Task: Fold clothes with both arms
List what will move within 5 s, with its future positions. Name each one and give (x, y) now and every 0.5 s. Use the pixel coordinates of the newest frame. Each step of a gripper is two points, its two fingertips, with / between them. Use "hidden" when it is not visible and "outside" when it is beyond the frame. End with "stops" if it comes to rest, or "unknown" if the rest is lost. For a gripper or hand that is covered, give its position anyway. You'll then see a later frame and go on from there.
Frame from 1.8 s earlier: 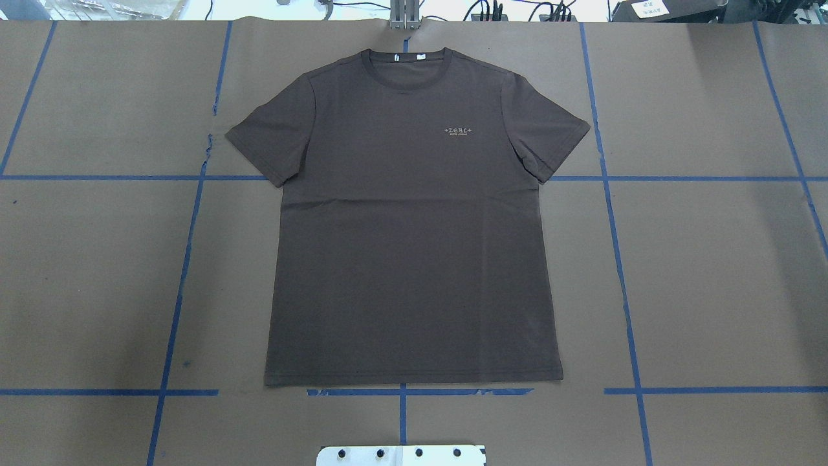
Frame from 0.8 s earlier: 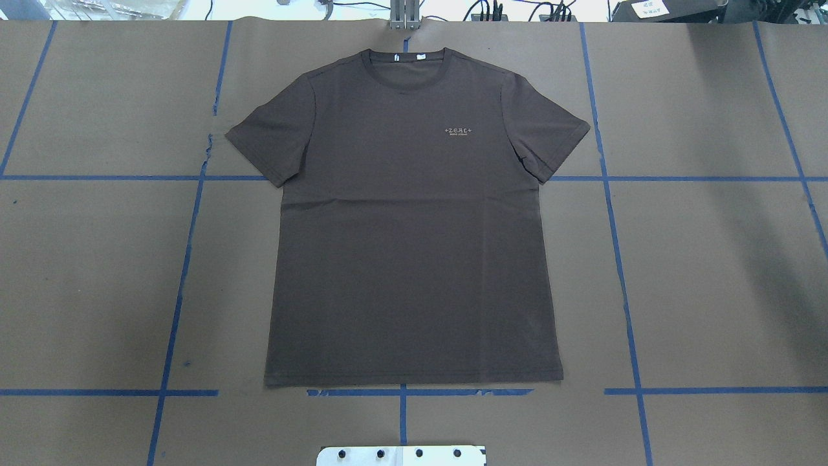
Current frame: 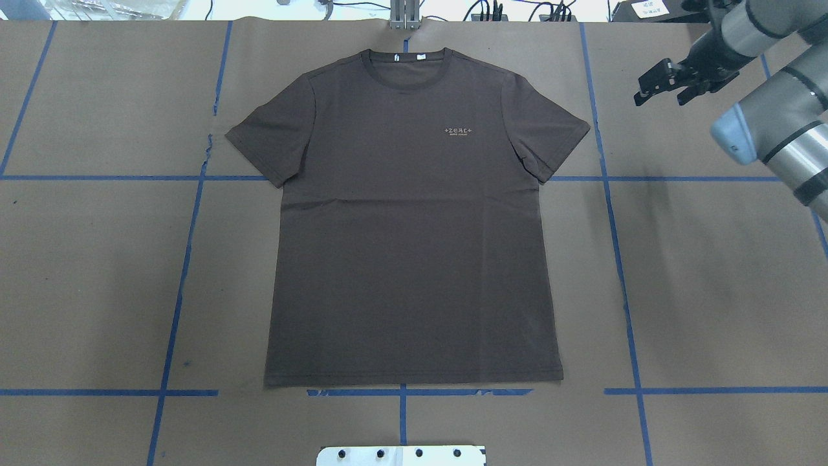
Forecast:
robot's left gripper: outside outside outside outside outside outside outside outside outside outside/(3, 75) (141, 99)/(187, 98)
robot's right gripper: (633, 104)/(674, 103) (578, 117)/(618, 116) (563, 121)/(603, 119) (562, 128)/(602, 126) (566, 131)/(594, 130) (571, 128)/(578, 128) (543, 105)/(544, 105) (468, 100)/(469, 100) (445, 107)/(460, 104) (435, 109)/(479, 105) (514, 120)/(565, 118)

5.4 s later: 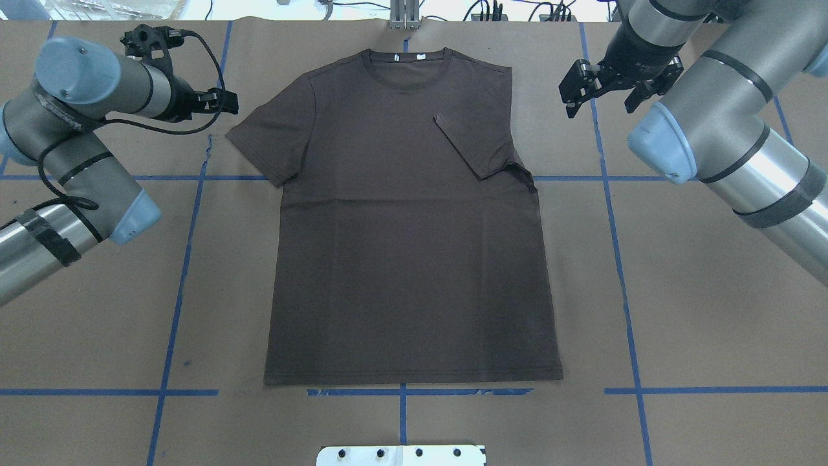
robot's left gripper: (191, 114)/(234, 109) (214, 126)/(256, 122) (217, 131)/(257, 127) (216, 133)/(253, 130) (223, 132)/(248, 130) (238, 131)/(243, 130) (269, 112)/(270, 112) (341, 105)/(342, 104) (357, 118)/(359, 117) (356, 122)/(384, 111) (302, 150)/(346, 141)
robot's right gripper: (570, 115)/(624, 111) (576, 120)/(630, 115) (575, 120)/(629, 116) (574, 120)/(628, 116) (574, 120)/(628, 116) (574, 120)/(628, 116) (575, 121)/(628, 117) (580, 126)/(634, 123) (583, 128)/(636, 125) (582, 130)/(635, 126) (561, 180)/(615, 182)

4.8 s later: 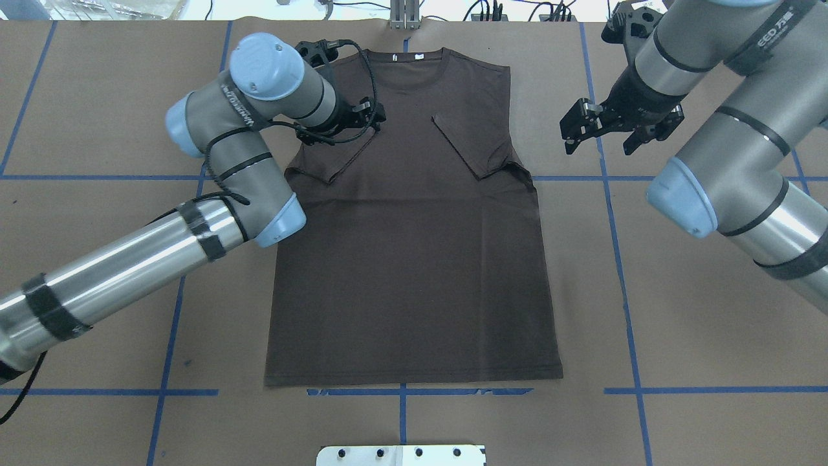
robot's left gripper: (332, 141)/(373, 128) (238, 162)/(287, 158) (199, 170)/(255, 170) (199, 169)/(255, 169) (199, 168)/(256, 168) (200, 167)/(257, 167) (200, 167)/(258, 167) (200, 167)/(258, 167) (192, 202)/(249, 195) (235, 334)/(289, 313) (248, 385)/(299, 362)
robot's right gripper: (569, 154)/(622, 154) (546, 247)/(598, 254) (526, 330)/(576, 338) (527, 362)/(577, 370) (530, 366)/(579, 374) (532, 368)/(580, 375) (543, 370)/(568, 374) (552, 373)/(554, 373) (541, 371)/(543, 371) (536, 358)/(538, 358) (534, 352)/(536, 352)

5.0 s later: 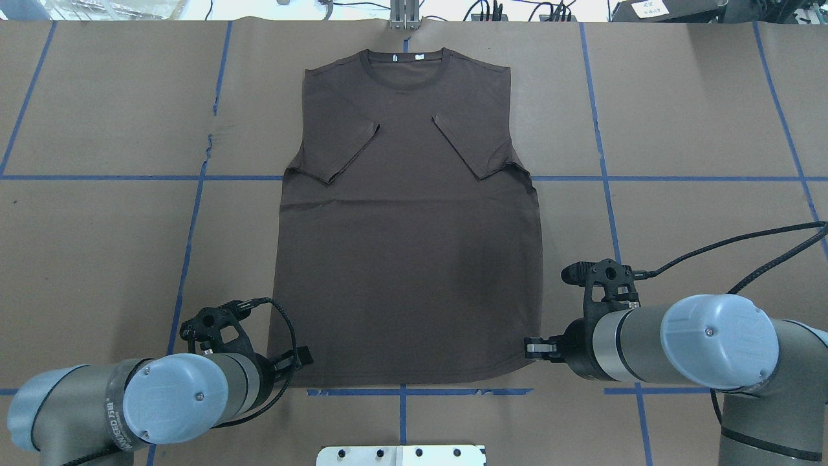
dark brown T-shirt: (408, 225) (408, 225) (408, 225) (408, 225) (408, 225) (409, 241) (412, 268) (413, 289) (414, 260) (414, 233) (413, 213)
robot's left gripper: (249, 384)/(299, 361) (247, 390)/(295, 369) (253, 393)/(298, 373) (263, 388)/(288, 377) (275, 384)/(283, 381) (280, 380)/(281, 379) (262, 392)/(262, 392) (250, 432)/(250, 432) (267, 366)/(268, 366) (291, 264)/(292, 264) (283, 186)/(283, 186)
robot's right gripper: (534, 352)/(536, 352) (533, 351)/(535, 351) (533, 350)/(535, 351) (533, 350)/(535, 350) (534, 349)/(536, 349) (540, 350)/(542, 350) (556, 389)/(557, 389) (560, 423)/(561, 423) (530, 305)/(531, 305) (513, 207)/(514, 207) (524, 159)/(525, 159)

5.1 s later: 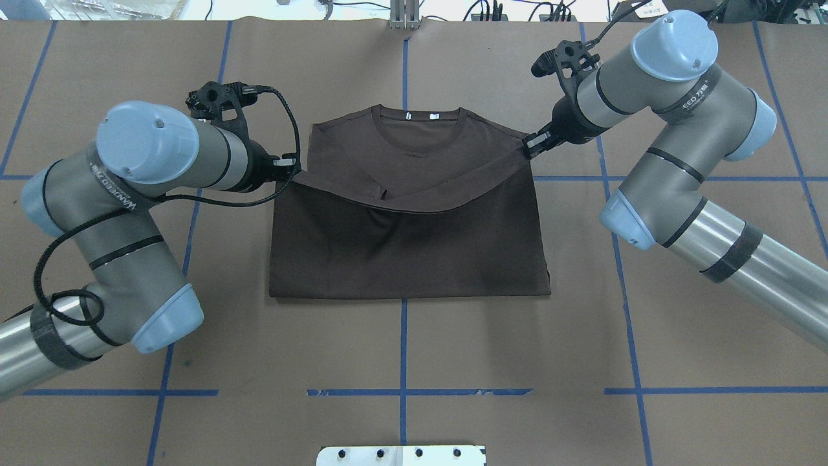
robot's left gripper: (284, 175)/(285, 174) (273, 137)/(273, 137) (283, 121)/(284, 121) (299, 112)/(299, 112) (303, 109)/(304, 109) (289, 108)/(316, 103) (271, 109)/(317, 100) stops
robot's right gripper: (528, 155)/(529, 154) (546, 132)/(547, 132) (544, 116)/(545, 115) (541, 114)/(542, 114) (542, 118)/(543, 118) (519, 128)/(544, 121) (494, 193)/(536, 186) (519, 245)/(561, 237) (520, 263)/(558, 255) (524, 270)/(543, 266) (537, 272)/(538, 272)

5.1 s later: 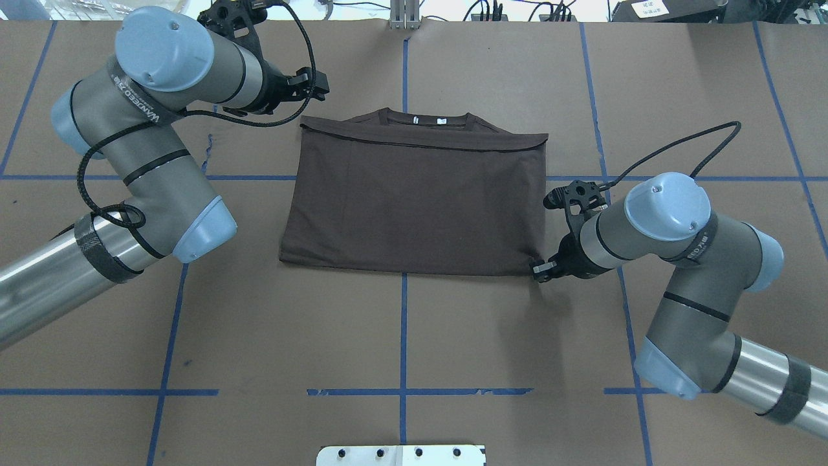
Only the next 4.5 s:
dark brown T-shirt: (417, 197) (448, 248) (463, 293) (471, 315) (471, 315) (471, 315) (471, 314) (469, 310) (441, 282) (418, 259)
robot's left gripper: (273, 108)/(320, 95) (273, 107)/(321, 95) (270, 113)/(319, 101) (284, 186)/(330, 170) (312, 285)/(355, 264) (309, 298)/(348, 279) (317, 289)/(329, 283) (321, 277)/(321, 277) (307, 230)/(308, 230) (309, 148)/(309, 147)
robot's right gripper: (540, 280)/(541, 279) (545, 387)/(547, 386) outside (506, 395)/(556, 385) (498, 304)/(549, 301) (495, 293)/(545, 291) (494, 294)/(545, 292) (494, 294)/(545, 292) (492, 294)/(543, 292) (485, 293)/(536, 291)

